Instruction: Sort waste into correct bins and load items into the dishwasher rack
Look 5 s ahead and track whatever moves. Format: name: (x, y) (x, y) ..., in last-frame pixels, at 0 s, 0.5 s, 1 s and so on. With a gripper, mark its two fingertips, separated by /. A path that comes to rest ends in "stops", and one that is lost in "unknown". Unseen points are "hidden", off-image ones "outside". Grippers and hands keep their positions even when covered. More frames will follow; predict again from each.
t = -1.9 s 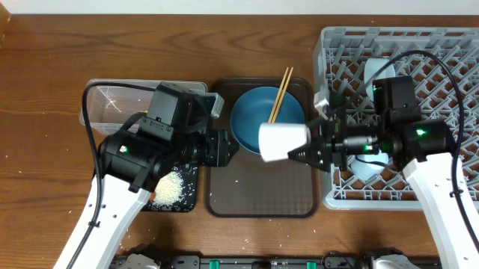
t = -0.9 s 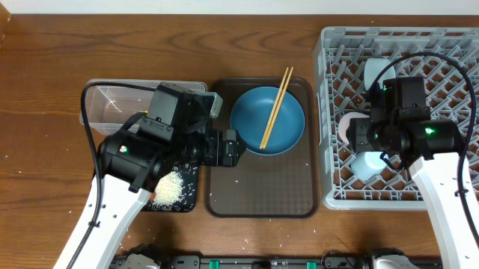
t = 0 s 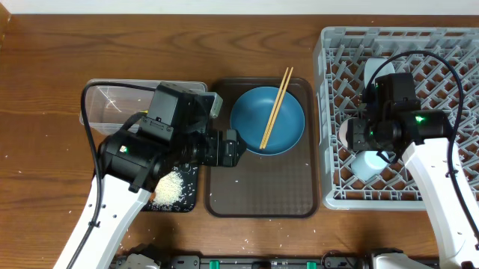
pale pink cup: (352, 133) (352, 133) (351, 133) (351, 133) (351, 133) (351, 131) (348, 135) (345, 143) (346, 144) (346, 144) hidden
robot's right gripper: (350, 137)/(373, 137) (349, 137)/(372, 137) (348, 137)/(371, 137) (348, 137)/(371, 137) (349, 137)/(371, 137) (348, 132)/(370, 133) (345, 133)/(374, 134) (340, 133)/(379, 135) (328, 119)/(351, 121) (295, 107)/(303, 107) (272, 103)/(277, 103)

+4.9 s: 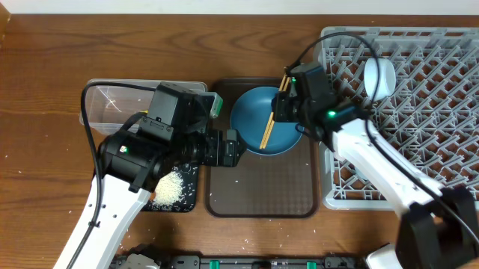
robot's right gripper: (274, 102)/(279, 103) (270, 111)/(273, 112) (274, 116)/(277, 117) (272, 114)/(278, 115) (269, 112)/(275, 113) stops

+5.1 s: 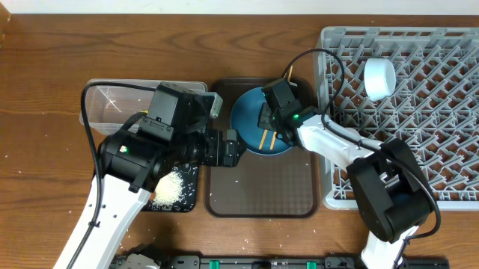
wooden chopstick: (273, 108) (270, 108) (269, 108) (269, 108) (269, 108) (268, 108) (279, 92) (322, 85) (345, 89) (347, 90) (340, 98)
wooden chopstick: (281, 108) (281, 108) (281, 108) (281, 108) (283, 107) (287, 103) (291, 78) (290, 72) stops
robot's right gripper: (268, 115)/(272, 116) (280, 104)/(280, 104) (323, 119)/(323, 119) (284, 107)/(300, 107) (260, 107)/(275, 107) (267, 113)/(267, 113) (272, 97)/(273, 97) (327, 95)/(328, 95) (344, 97)/(345, 97) (345, 97)/(346, 97) (343, 93)/(346, 93)

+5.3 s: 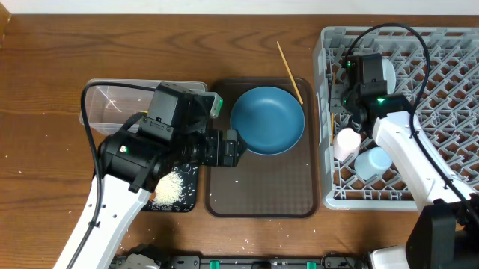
wooden chopstick: (290, 72) (290, 72) (290, 72) (290, 72) (289, 72) (289, 71) (295, 62) (311, 47) (322, 66) (333, 85) (336, 90)
robot's right gripper: (341, 92)/(346, 92) (325, 85)/(332, 85) (306, 70)/(312, 69) (303, 59)/(311, 58) (288, 66)/(297, 64) (285, 73)/(289, 71) (289, 66)/(289, 66) (327, 49)/(327, 48) (343, 81)/(343, 81) (336, 87)/(341, 87) (330, 87)/(346, 87)

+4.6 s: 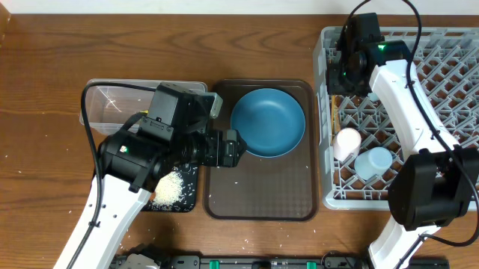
robot's right gripper: (330, 86)/(346, 87) (325, 87)/(340, 88) (277, 100)/(290, 99) (235, 125)/(249, 121) (225, 136)/(240, 130) (230, 129)/(247, 122) (235, 122)/(252, 116) (243, 115)/(260, 110) (236, 124)/(251, 120) (239, 134)/(253, 130) (234, 132)/(251, 127)

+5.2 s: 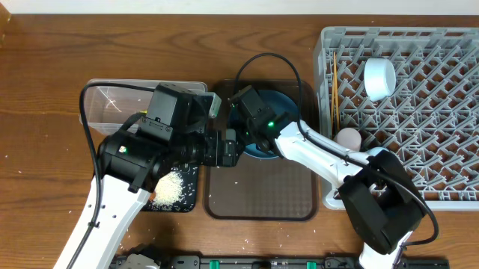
blue plate: (264, 124) (264, 124) (264, 124) (265, 124) (265, 124) (265, 124) (266, 123) (263, 122) (255, 115) (252, 95) (284, 78)
robot's left gripper: (208, 144)/(244, 146) (208, 144)/(244, 146) (208, 144)/(244, 146) (201, 147)/(237, 148) (95, 155)/(126, 129) (77, 164)/(106, 134) stops
robot's right gripper: (231, 132)/(248, 127) (233, 133)/(249, 128) (231, 136)/(247, 131) (232, 141)/(247, 135) (233, 141)/(248, 135) (232, 142)/(247, 137) (233, 143)/(240, 140) (233, 137)/(235, 136) (222, 124)/(223, 124) (236, 102)/(236, 102) (305, 71)/(305, 71)

